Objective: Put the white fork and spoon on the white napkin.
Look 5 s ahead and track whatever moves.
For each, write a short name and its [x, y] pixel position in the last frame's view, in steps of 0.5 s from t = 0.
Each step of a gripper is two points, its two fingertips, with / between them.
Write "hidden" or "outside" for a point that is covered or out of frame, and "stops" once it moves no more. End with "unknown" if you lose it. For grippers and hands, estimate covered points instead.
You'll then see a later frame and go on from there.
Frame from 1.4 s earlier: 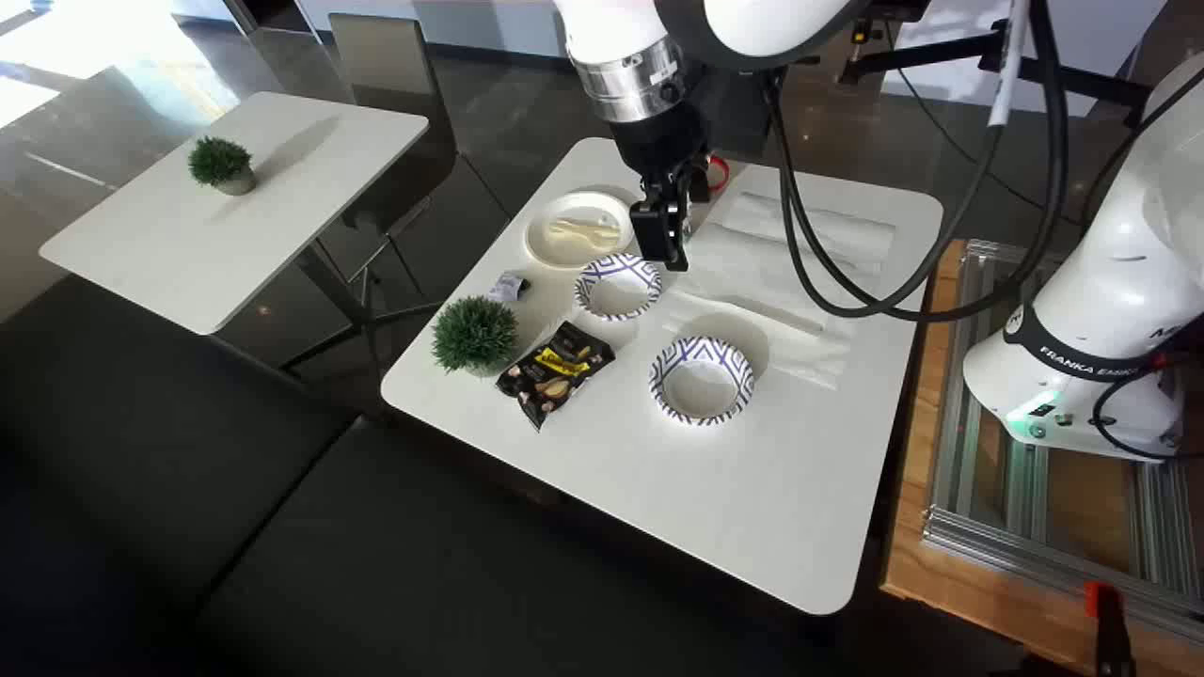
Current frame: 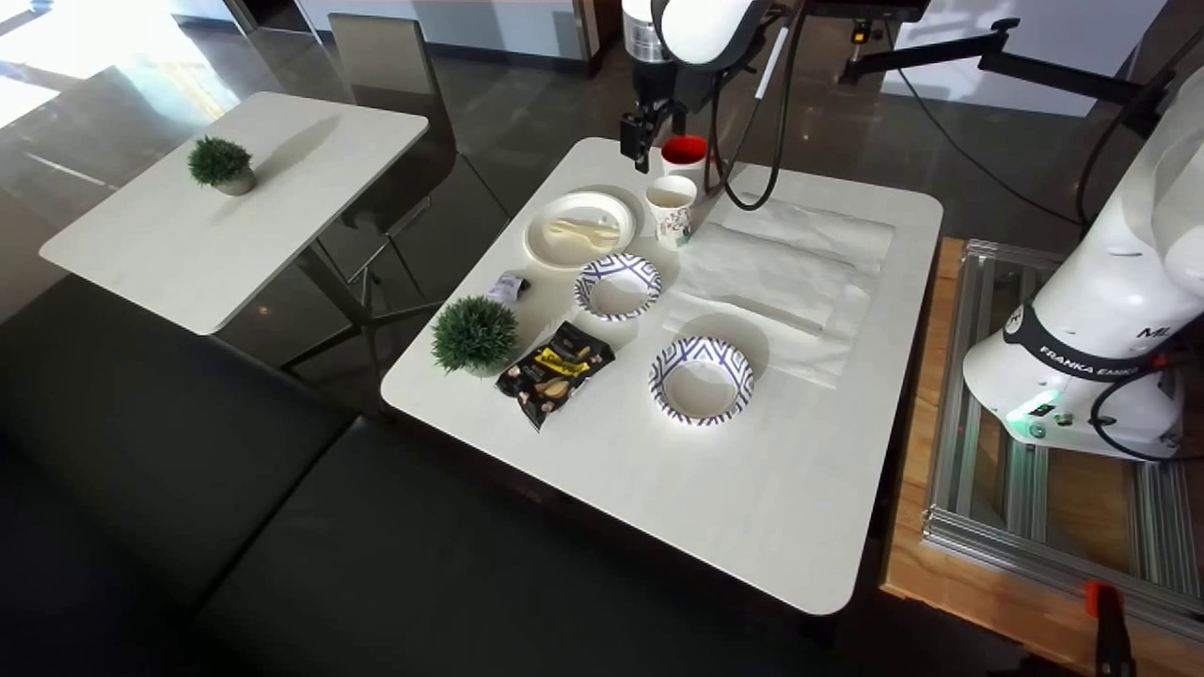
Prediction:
white plastic fork: [587, 228] [587, 228] [587, 228] [587, 228] [587, 228] [586, 228] [580, 228] [572, 228] [555, 212] [541, 210] [555, 224]
white plastic spoon: [581, 237] [581, 237] [581, 237] [581, 237] [581, 237] [580, 237] [575, 237] [570, 234] [553, 217] [539, 213] [554, 228]
gripper: [676, 133]/[643, 167] [663, 149]/[632, 183] [655, 152]/[625, 185] [618, 169]/[593, 199] [588, 198]/[565, 226] [579, 225]/[562, 247] [573, 228]/[560, 244] [571, 236]/[567, 240] [557, 217]/[553, 221] [533, 207]/[529, 212] [548, 223]/[545, 228]

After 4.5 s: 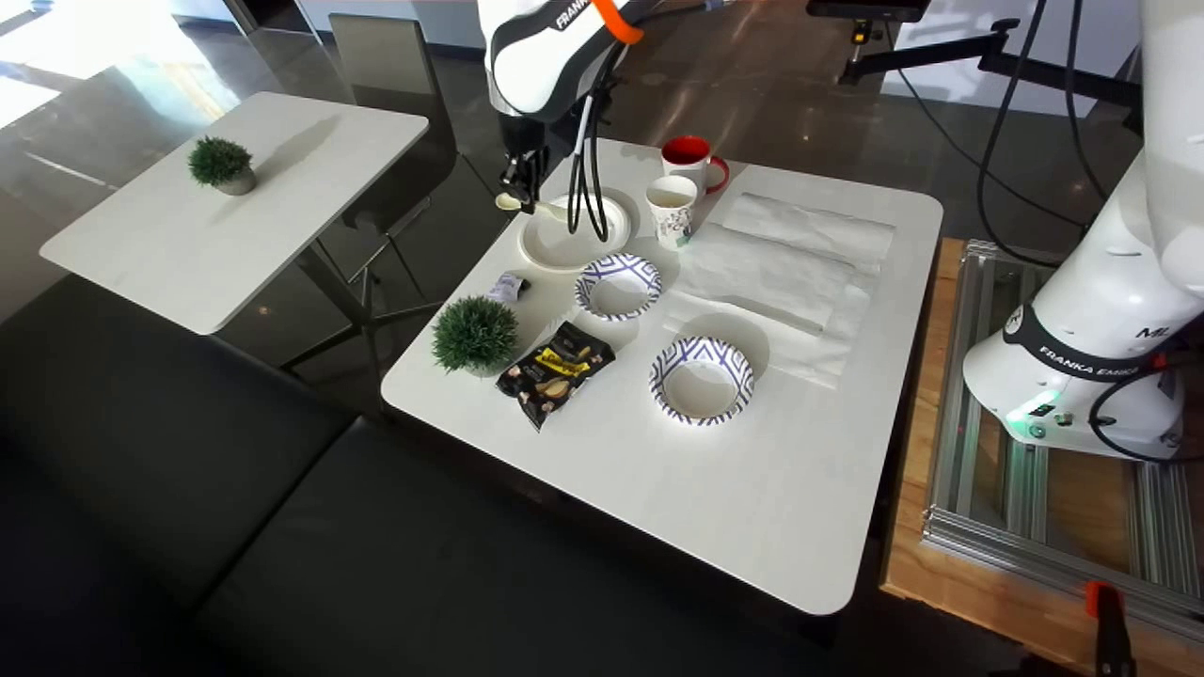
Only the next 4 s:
white plastic fork: [540, 209] [554, 223] [596, 250] [695, 288] [769, 261] [756, 249] [752, 262] [749, 274] [747, 282]
white plastic spoon: [538, 213] [553, 227] [596, 254] [693, 291] [766, 264] [754, 253] [751, 272] [749, 290] [747, 301]
gripper: [533, 204]/[529, 209] [547, 223]/[544, 228] [587, 261]/[585, 266] [686, 289]/[683, 295] [762, 254]/[757, 260] [743, 246]/[738, 252] [746, 263]/[736, 279] [735, 224]/[717, 263] [740, 205]/[718, 246]

